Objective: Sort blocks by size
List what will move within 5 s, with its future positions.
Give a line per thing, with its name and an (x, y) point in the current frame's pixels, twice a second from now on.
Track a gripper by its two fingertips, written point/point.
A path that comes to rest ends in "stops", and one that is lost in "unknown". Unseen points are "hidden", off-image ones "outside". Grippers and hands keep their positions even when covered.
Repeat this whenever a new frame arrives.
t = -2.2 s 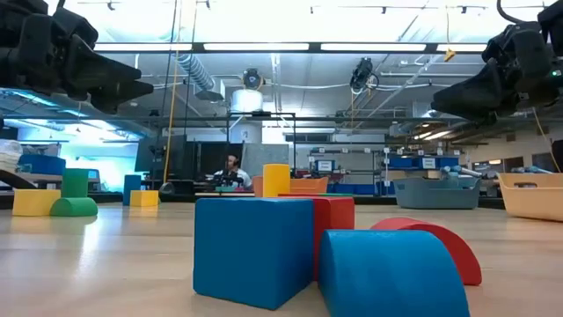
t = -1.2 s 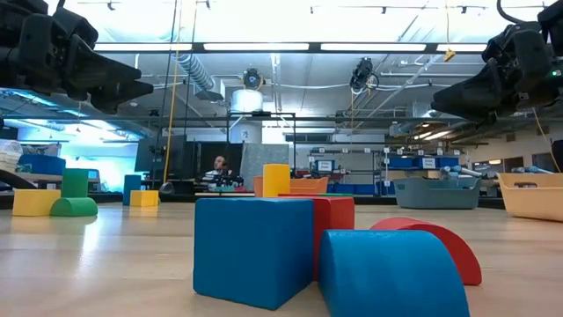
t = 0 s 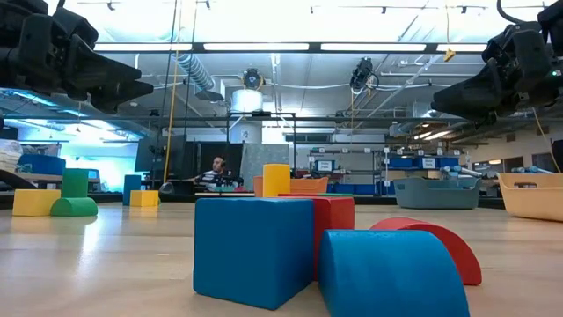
robot's right gripper: (432, 101)/(430, 109) (432, 101)/(430, 109) (432, 101)/(430, 109) (432, 102)/(430, 109) (428, 98)/(428, 103) (427, 85)/(428, 94) (425, 35)/(425, 50) (443, 58)/(455, 76) outside outside outside

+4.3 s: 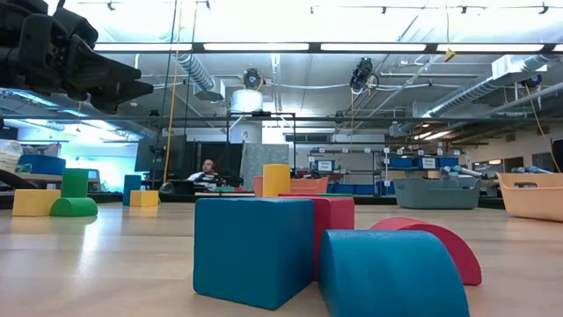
robot's right gripper: outside outside outside outside outside outside (538, 68)/(556, 70) (373, 96)/(385, 99) (283, 150)/(293, 154) (276, 171)/(287, 176) (286, 144)/(296, 150)

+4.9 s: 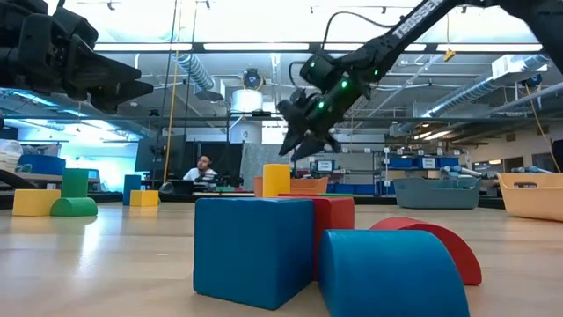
robot's left gripper: (152, 89)/(140, 76) (153, 88)/(141, 74) (154, 70)/(143, 54) (156, 75)/(147, 58) (165, 99)/(156, 89) (153, 149)/(137, 143) (118, 199)/(95, 201) (111, 201)/(86, 201) (78, 209)/(52, 211) (86, 212)/(62, 216) (98, 213)/(75, 215)
robot's right gripper: (280, 152)/(291, 158) (323, 121)/(334, 128) (386, 110)/(396, 123) (411, 84)/(418, 100) (412, 82)/(418, 98) stops

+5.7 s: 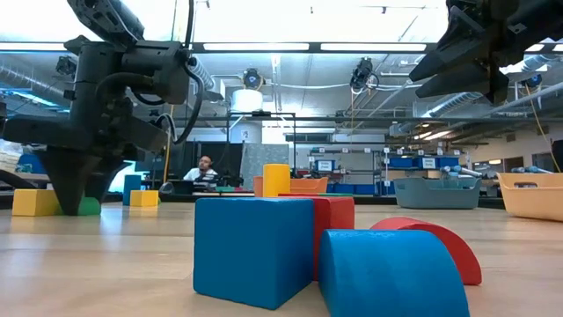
green half-cylinder block: (77, 206) (75, 206) (75, 206) (160, 167) (274, 90) (306, 65) (310, 94) (315, 87) stops
robot's left gripper: (92, 211)/(70, 215) (88, 211)/(74, 214) (87, 212)/(76, 214) (174, 171)/(166, 168) (291, 83)/(295, 73) (303, 66)/(308, 50) (314, 99)/(319, 82) (317, 91)/(321, 73) (318, 89)/(322, 71) (317, 90)/(321, 72) (317, 92)/(323, 67)
robot's right gripper: (411, 81)/(416, 95) (411, 80)/(416, 95) (410, 80)/(416, 95) (405, 78)/(412, 92) (402, 104)/(411, 113) (384, 118)/(396, 122) (335, 104)/(351, 106) (309, 91)/(330, 91) (303, 85)/(317, 85) stops

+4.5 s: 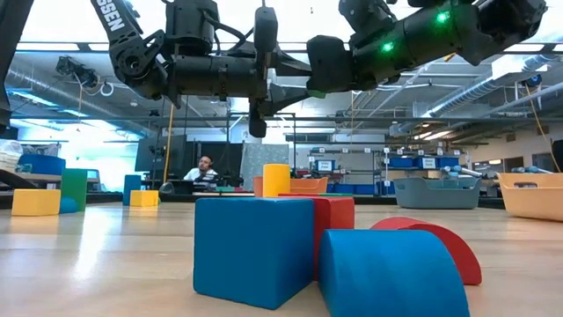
green half-cylinder block: (316, 87) (314, 86) (323, 91) (344, 110) (380, 144) (413, 179) hidden hidden hidden hidden hidden
robot's left gripper: (317, 90)/(321, 72) (317, 92)/(323, 67) (314, 92)/(318, 70) (304, 123)/(310, 110) (286, 133)/(292, 127) (285, 133)/(291, 128) (285, 134)/(291, 128) (290, 123)/(297, 116) stops
robot's right gripper: (307, 86)/(315, 86) (307, 85)/(315, 85) (319, 88)/(328, 87) (335, 106)/(343, 107) (384, 149)/(391, 152) (411, 185)/(421, 186) (410, 177)/(421, 179) (415, 152)/(425, 155) (410, 125)/(417, 131) (378, 81)/(380, 88) (358, 101)/(361, 107)

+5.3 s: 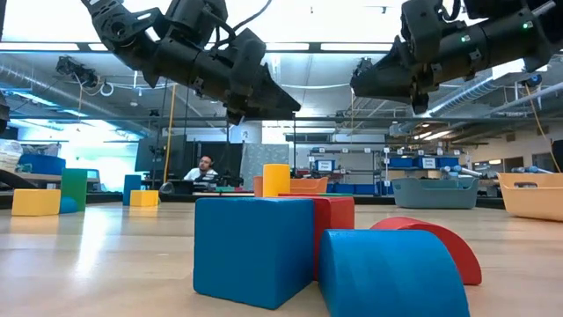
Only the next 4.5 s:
green rectangular block: (335, 209) (335, 209) (335, 209) (336, 209) (338, 209) (401, 177) (480, 138) (540, 134) (560, 163) hidden
robot's left gripper: (294, 115)/(301, 107) (252, 82)/(251, 73) (179, 61)/(164, 43) (173, 79)/(159, 64) (172, 83)/(157, 68) (172, 81)/(158, 66) stops
robot's right gripper: (351, 87)/(354, 94) (348, 79)/(352, 89) (338, 89)/(340, 98) (343, 198)/(344, 191) (331, 213)/(340, 209) (353, 187)/(358, 187) (470, 104)/(474, 104) outside outside outside

